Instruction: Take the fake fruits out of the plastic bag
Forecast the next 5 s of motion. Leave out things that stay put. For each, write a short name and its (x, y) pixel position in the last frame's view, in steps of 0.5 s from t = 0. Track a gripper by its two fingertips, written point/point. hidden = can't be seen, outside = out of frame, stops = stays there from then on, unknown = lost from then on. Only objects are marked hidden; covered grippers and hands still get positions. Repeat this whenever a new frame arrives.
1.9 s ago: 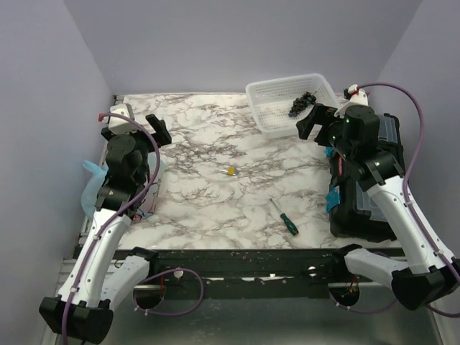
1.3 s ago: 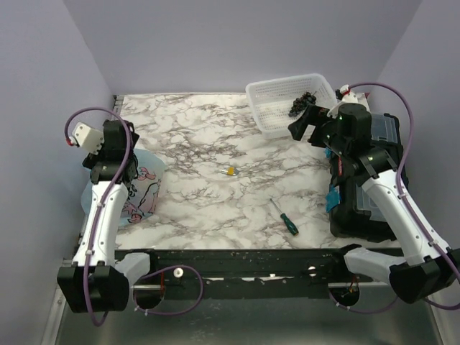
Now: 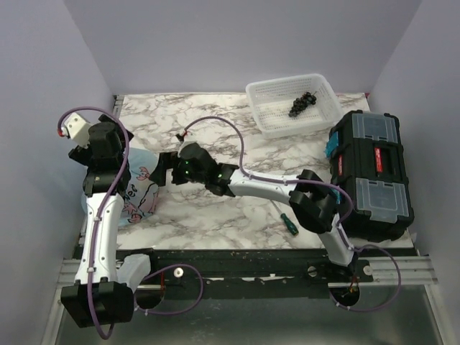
light blue printed plastic bag: (124, 188) (125, 189) (126, 189) (149, 195) (162, 198) stops
robot's left gripper: (95, 152)/(115, 130) (101, 147)/(123, 127) (106, 145)/(129, 126) (123, 150)/(143, 133) (126, 182)/(146, 166) (129, 198)/(146, 184) (136, 195)/(151, 185) (145, 190)/(153, 185) (145, 192)/(160, 184) (150, 191)/(159, 186) (152, 188)/(154, 187)
robot's right gripper: (151, 177)/(171, 174) (143, 191)/(162, 189) (153, 194)/(153, 194) (179, 198)/(179, 198) (197, 195)/(199, 194) (180, 174)/(189, 170) (162, 176)/(173, 174) (160, 176)/(172, 179) (160, 181)/(162, 181) (163, 181)/(163, 181) (165, 181)/(165, 181)

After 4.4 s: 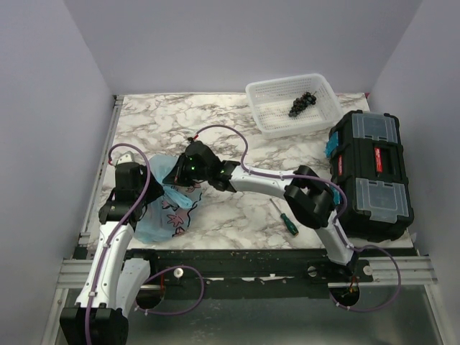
light blue printed plastic bag: (165, 198) (165, 198) (167, 197) (169, 196) (169, 196) (169, 196) (169, 196) (169, 195) (169, 193) (172, 191) (173, 190)
robot's left gripper: (149, 192)/(160, 186) (152, 189)/(155, 187) (151, 188)/(151, 188) (143, 187)/(143, 187) (151, 187)/(151, 187) (152, 183)/(152, 183) (152, 183)/(152, 183) (152, 183)/(153, 182) (148, 183)/(149, 183) (143, 184)/(143, 184) (142, 185)/(142, 184)
robot's right gripper: (164, 182)/(164, 182) (162, 181)/(162, 181) (172, 176)/(172, 176) (185, 166)/(185, 166) (184, 162)/(190, 164) (164, 180)/(176, 181) (163, 175)/(178, 177) (167, 176)/(178, 178) (177, 173)/(177, 173) (196, 163)/(196, 164) (197, 161)/(201, 162)

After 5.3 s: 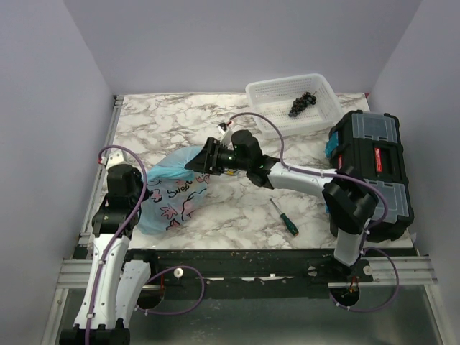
robot's left gripper: (142, 185)/(142, 185) (143, 185)/(143, 185) (144, 185)/(144, 185) (129, 191)/(129, 191) (134, 190)/(140, 187) (158, 185)/(171, 178) (139, 178)/(155, 169) (180, 160)/(196, 163) (179, 170)/(193, 176) (181, 170)/(199, 180) (174, 167)/(191, 175)
robot's right gripper: (186, 167)/(194, 170) (178, 174)/(186, 181) (178, 173)/(178, 174) (189, 169)/(189, 169) (193, 171)/(193, 171) (195, 174)/(195, 174) (197, 174)/(197, 174) stops

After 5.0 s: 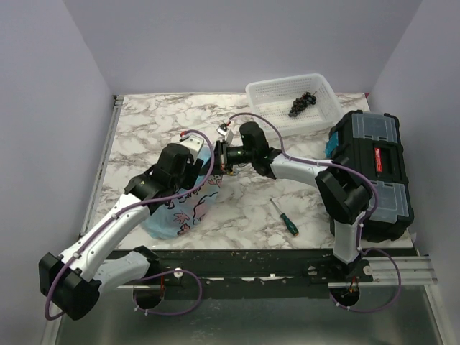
light blue printed plastic bag: (180, 194) (181, 193) (182, 193) (180, 193) (180, 193) (180, 193) (180, 193) (179, 184) (178, 178) stops
robot's left gripper: (174, 167)/(191, 175) (175, 169)/(182, 172) (157, 167)/(158, 167) (147, 180)/(147, 180) (147, 178)/(147, 178) (145, 176)/(145, 176) (147, 175)/(147, 175) (146, 176)/(146, 176) (141, 185)/(141, 185) (136, 187)/(137, 187) (137, 187)/(137, 187)
robot's right gripper: (200, 173)/(200, 173) (200, 172)/(200, 172) (195, 164)/(195, 164) (188, 147)/(190, 151) (189, 144)/(199, 144) (181, 150)/(191, 132) (167, 163)/(175, 147) (168, 140)/(169, 139) (174, 108)/(174, 108) (167, 123)/(185, 118) (169, 137)/(185, 121)

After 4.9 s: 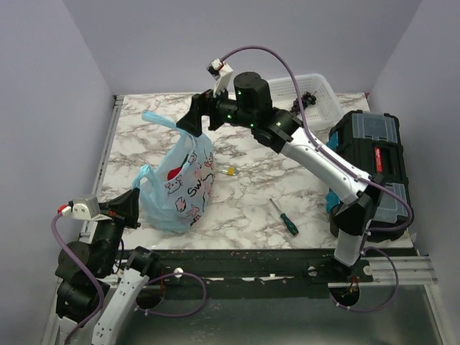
light blue printed plastic bag: (176, 180) (176, 183) (174, 187) (175, 190) (176, 191) (176, 190) (177, 189) (177, 187) (177, 188) (177, 190) (180, 193)
round red fake fruit: (175, 175) (175, 175) hidden (172, 185) (172, 186) (173, 186) (173, 186) stops
dark green fake fruit: (185, 161) hidden hidden (181, 169) (182, 169) (181, 170) (181, 170) (180, 170) (180, 170) hidden (184, 172)
cluster of small red fake fruits: hidden hidden hidden hidden hidden hidden hidden (172, 203) (172, 204) (175, 204) (182, 202)
robot's left gripper: (137, 187)/(137, 187) (135, 188)/(135, 188) (135, 190)/(135, 190) (103, 180)/(135, 185) (146, 164)/(176, 163) (167, 162)/(179, 163) (164, 150)/(164, 150) (162, 150)/(163, 150) (166, 150)/(167, 150) (168, 151)/(168, 151) (160, 151)/(160, 151)
robot's right gripper: (177, 125)/(196, 113) (143, 178)/(150, 158) (149, 180)/(149, 180) (164, 195)/(164, 195) (171, 200)/(171, 200) (169, 208)/(169, 208) (155, 255)/(155, 255) (175, 261)/(183, 239) (182, 228)/(199, 202) (170, 165)/(196, 160) (217, 186)/(224, 185)

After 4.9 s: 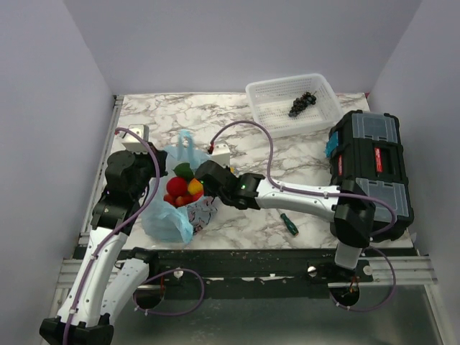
light blue printed plastic bag: (178, 193) (186, 195) (190, 193) (189, 191) (189, 192) (190, 192) (190, 193) (189, 196) (188, 202) stops
cluster of small red fake fruits: (180, 203) (188, 201) (192, 202) (192, 203) (191, 204) (191, 204) (190, 204) (190, 206) stops
robot's left gripper: (164, 151)/(164, 151) (145, 153)/(145, 153) (150, 151)/(151, 151) (146, 153)/(170, 154) (175, 160)/(195, 167) (186, 161)/(202, 164) (175, 170)/(194, 174) (191, 164)/(197, 164) (193, 154)/(193, 154) stops
robot's right gripper: (206, 182)/(216, 181) (240, 182)/(243, 181) (226, 182)/(241, 177) (210, 181)/(232, 168) (200, 207)/(213, 188) (190, 232)/(198, 213) (191, 234)/(198, 217) (189, 238)/(194, 226) (199, 255)/(207, 238) (207, 228)/(227, 207) (194, 215)/(202, 205)

